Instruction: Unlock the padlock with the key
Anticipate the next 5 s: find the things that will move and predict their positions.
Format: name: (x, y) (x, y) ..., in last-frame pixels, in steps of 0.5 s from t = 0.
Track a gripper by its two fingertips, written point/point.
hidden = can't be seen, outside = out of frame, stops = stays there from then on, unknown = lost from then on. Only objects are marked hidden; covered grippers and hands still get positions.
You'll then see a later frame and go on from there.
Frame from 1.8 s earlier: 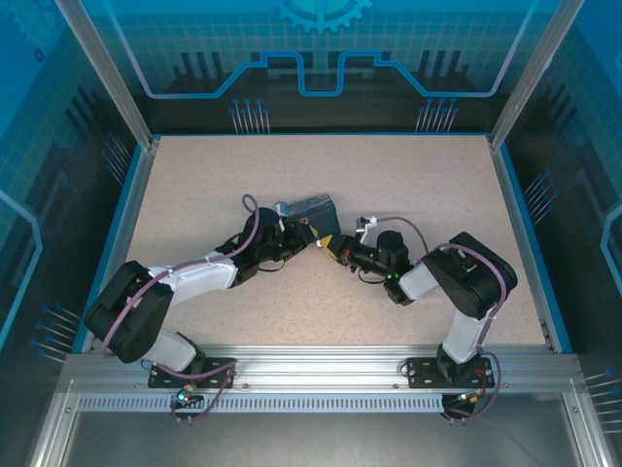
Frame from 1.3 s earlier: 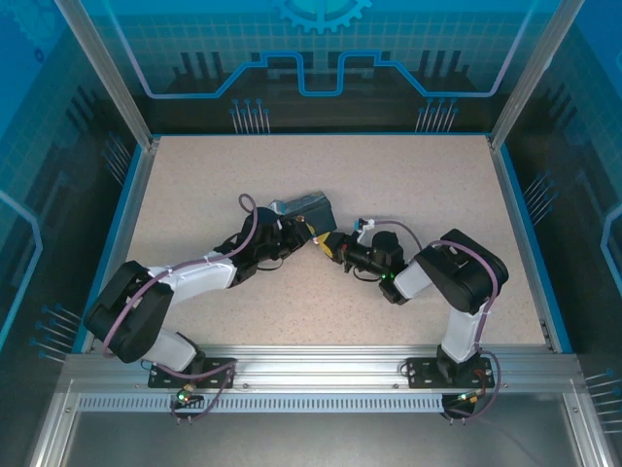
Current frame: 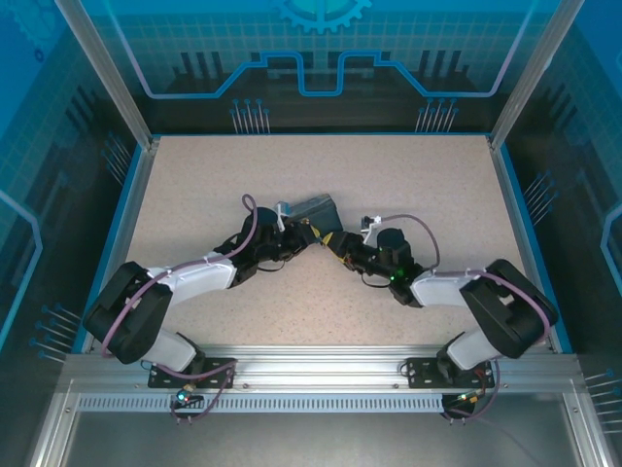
small blue padlock: (316, 234) (316, 237) (317, 237) (317, 237) (316, 237) (316, 237) (317, 242) (320, 250) (321, 252) stops
small metal keys: (323, 244) (323, 247) (324, 246) (323, 247) (322, 247) (321, 247) (321, 253) (324, 260) (326, 261) stops
robot's left gripper: (313, 237)/(316, 235) (313, 239)/(316, 236) (314, 239)/(317, 237) (314, 240)/(317, 237) (314, 238)/(317, 235) (313, 239)/(318, 234) (312, 243)/(321, 236) (315, 252)/(324, 244) (317, 255)/(327, 246) (307, 259)/(318, 249) (308, 261)/(319, 251)
robot's right gripper: (325, 239)/(331, 246) (334, 251)/(343, 250) (325, 253)/(333, 249) (323, 249)/(326, 247) (322, 246)/(323, 246) (320, 248)/(320, 248) (320, 253)/(320, 253) (322, 255)/(322, 255) (327, 264)/(327, 264) stops

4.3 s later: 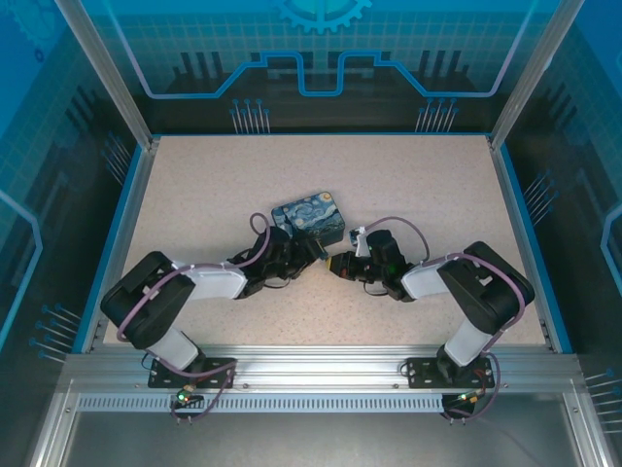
small blue padlock: (322, 253) (322, 254) (323, 256) (321, 256) (320, 256) (319, 256) (319, 256) (314, 256) (320, 256) (336, 250) (351, 245)
small metal keys: (328, 262) (328, 264) (328, 266) (326, 268) (325, 269) (325, 269) (325, 270) (317, 269) (322, 270) (335, 264) (349, 258)
robot's left gripper: (310, 261)/(321, 252) (308, 261)/(319, 251) (304, 259)/(316, 249) (264, 222)/(281, 211) (258, 225)/(275, 211) (275, 218)/(288, 206) (298, 215)/(312, 205) (303, 217)/(316, 207) (304, 223)/(317, 212) (310, 229)/(324, 220) (304, 226)/(318, 217)
robot's right gripper: (328, 264)/(328, 264) (326, 266)/(326, 266) (327, 268)/(328, 269) (330, 262)/(340, 265) (326, 259)/(334, 262) (321, 255)/(327, 258) (320, 255)/(324, 257) (318, 257)/(319, 257) (326, 256)/(326, 256) (337, 250)/(337, 250) (358, 239)/(359, 239)

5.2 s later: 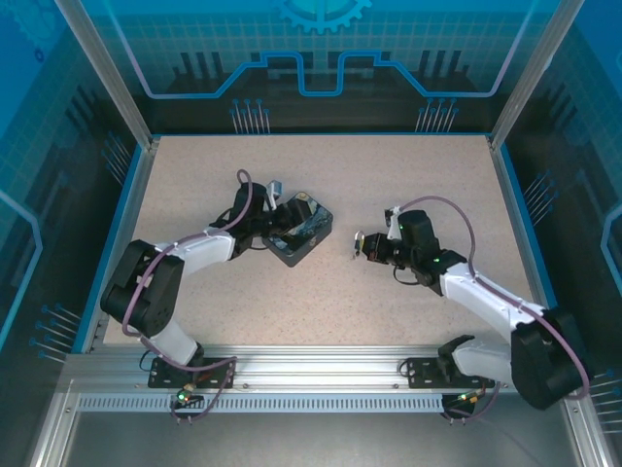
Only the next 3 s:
small blue padlock: (358, 242) (343, 284) (341, 280) stops
small metal keys: (355, 256) (344, 298) stops
robot's left gripper: (296, 221)/(311, 212) (275, 198)/(297, 189) (244, 207)/(269, 198) (210, 207)/(240, 197) (183, 232)/(218, 225) (201, 226)/(234, 226) (207, 218)/(238, 219)
robot's right gripper: (363, 244)/(363, 244) (348, 285)/(348, 285) (343, 279)/(348, 281) (361, 249)/(384, 251) (414, 236)/(448, 237) (401, 225)/(433, 220) (401, 219)/(433, 214)

